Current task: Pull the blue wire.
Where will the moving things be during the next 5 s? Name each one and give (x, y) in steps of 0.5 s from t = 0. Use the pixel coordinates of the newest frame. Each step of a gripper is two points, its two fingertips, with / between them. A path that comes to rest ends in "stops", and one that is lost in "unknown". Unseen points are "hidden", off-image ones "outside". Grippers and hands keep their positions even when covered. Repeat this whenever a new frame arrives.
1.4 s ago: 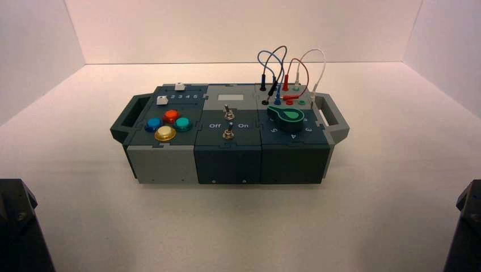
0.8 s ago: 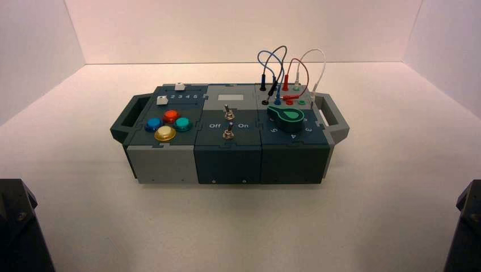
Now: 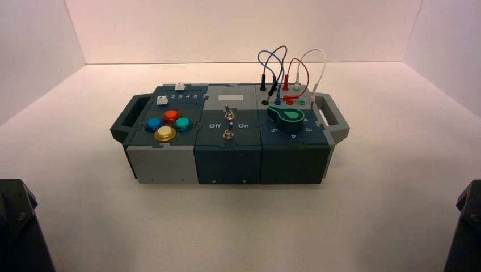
robot's left gripper: outside (152, 15)/(153, 15) (189, 54)/(189, 54) (222, 78)/(222, 78) stops
robot's right gripper: outside (361, 11)/(361, 11) (330, 70)/(337, 70) (297, 84)/(322, 82) (283, 85)/(312, 82) (272, 87)/(300, 84) (266, 89)/(294, 86) (267, 88)/(285, 85) (273, 86)/(280, 85) (274, 79)/(280, 78) (269, 77)/(275, 76)

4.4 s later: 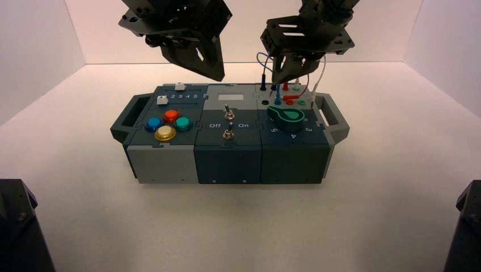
blue wire: (271, 76) (270, 76) (269, 75) (272, 75) (276, 79) (276, 80) (274, 78) (274, 77) (273, 76) (272, 75) (270, 65)
black wire: (274, 68) (272, 67) (267, 66) (271, 71) (274, 72) (272, 73) (270, 71) (271, 71) (270, 70) (269, 68) (265, 64)
robot's left gripper: (225, 76)/(225, 76) (225, 76)/(225, 76) (224, 76)/(225, 76) (225, 76)/(225, 76) (225, 74)/(225, 74) (226, 68)/(226, 68) (230, 60)/(230, 60) (230, 60)/(230, 60) (231, 58)/(232, 58) stops
robot's right gripper: (274, 78)/(280, 78) (271, 77)/(276, 77) (256, 77)/(267, 76) (255, 63)/(279, 62) (263, 89)/(294, 85) (261, 101)/(289, 96) (262, 98)/(285, 93) (265, 99)/(289, 94) (263, 96)/(285, 90) (269, 92)/(276, 90) (269, 68)/(276, 67)

